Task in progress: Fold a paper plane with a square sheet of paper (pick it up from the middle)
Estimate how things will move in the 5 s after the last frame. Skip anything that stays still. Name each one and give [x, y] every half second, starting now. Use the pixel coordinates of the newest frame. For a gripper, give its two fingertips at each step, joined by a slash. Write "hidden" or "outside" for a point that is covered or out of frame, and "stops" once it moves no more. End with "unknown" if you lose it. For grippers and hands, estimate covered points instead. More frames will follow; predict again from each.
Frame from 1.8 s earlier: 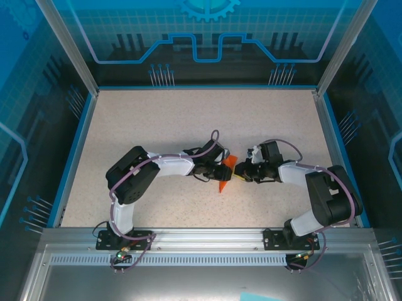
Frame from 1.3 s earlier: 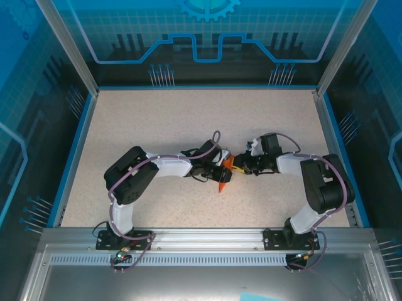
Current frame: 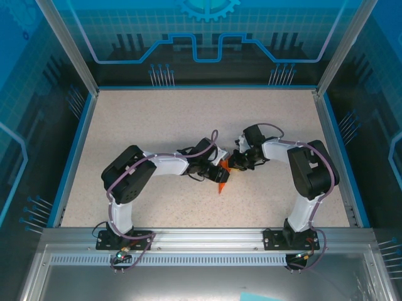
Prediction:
robot's left gripper: [222, 176]/[227, 179] [218, 172]/[225, 174] [213, 185]/[222, 188] [214, 187]/[220, 190] [213, 187]/[214, 188] [209, 187]/[213, 189] [213, 181]/[219, 184] [216, 178]/[217, 178] [217, 182]/[218, 182] stops

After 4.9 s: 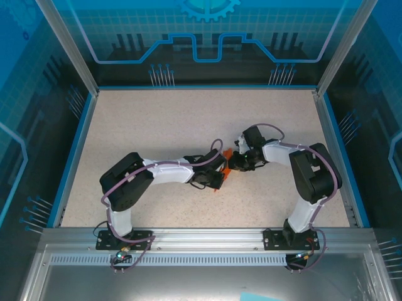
robot's left gripper: [218, 183]/[218, 184] [219, 183]/[220, 183] [219, 183]/[220, 183] [216, 183]/[219, 184] [217, 182]/[219, 182] [219, 186]/[220, 187] [220, 187]/[220, 187] [214, 192]/[214, 192] [221, 181]/[221, 181] stops
robot's right gripper: [229, 168]/[231, 168] [225, 164]/[227, 165] [221, 167]/[223, 168] [222, 167]/[224, 168] [222, 167]/[224, 168] [222, 167]/[224, 168] [223, 167]/[224, 168] [224, 166]/[225, 167] [225, 166]/[226, 166] [225, 165]/[227, 166] [228, 164]/[230, 165]

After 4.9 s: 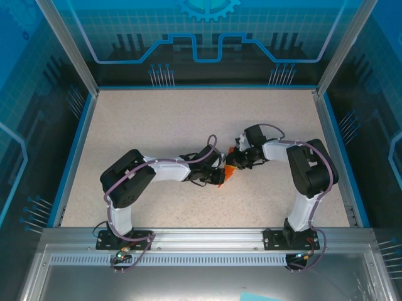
robot's right gripper: [227, 164]/[229, 165] [239, 155]/[241, 156] [231, 150]/[233, 152] [224, 160]/[226, 161] [225, 160]/[226, 161] [228, 156]/[229, 157] [236, 144]/[238, 145] [238, 143]/[239, 144] [244, 143]/[247, 145] [233, 162]/[238, 165] [229, 163]/[235, 166]

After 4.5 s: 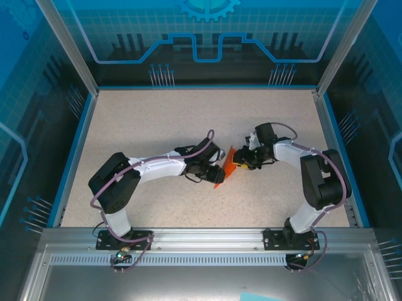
orange paper plane: [229, 164] [229, 165] [229, 165] [230, 161] [232, 153] stops
robot's left gripper: [215, 177]/[222, 179] [216, 177]/[223, 180] [220, 177]/[220, 178] [220, 171]/[220, 171] [221, 163]/[221, 163] stops

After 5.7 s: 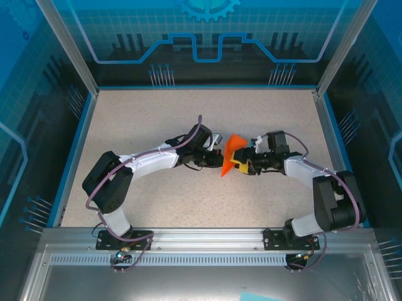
orange paper plane: [233, 152] [233, 152] [233, 151] [234, 151] [236, 148] [236, 154] [232, 165] [231, 165] stops
robot's left gripper: [223, 163]/[223, 163] [223, 164]/[223, 164] [224, 163]/[224, 163] [223, 164]/[223, 164] [222, 164]/[225, 164] [210, 159]/[218, 159] [200, 161]/[209, 161] [199, 162]/[209, 162] stops
robot's right gripper: [231, 159]/[235, 166] [230, 157]/[234, 164] [226, 157]/[230, 163] [227, 159]/[229, 161] [230, 160]/[230, 160] [235, 160]/[235, 160] [234, 173]/[236, 172] [233, 173]/[236, 172] [231, 172]/[235, 170] stops

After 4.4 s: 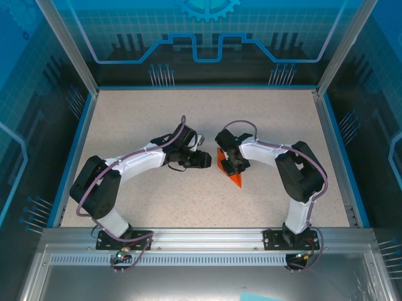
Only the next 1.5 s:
robot's left gripper: [199, 164]/[209, 164] [199, 164]/[209, 165] [168, 141]/[190, 143] [129, 150]/[151, 148]
robot's right gripper: [231, 173]/[235, 171] [231, 172]/[236, 170] [236, 149]/[248, 146] [258, 142]/[279, 140]

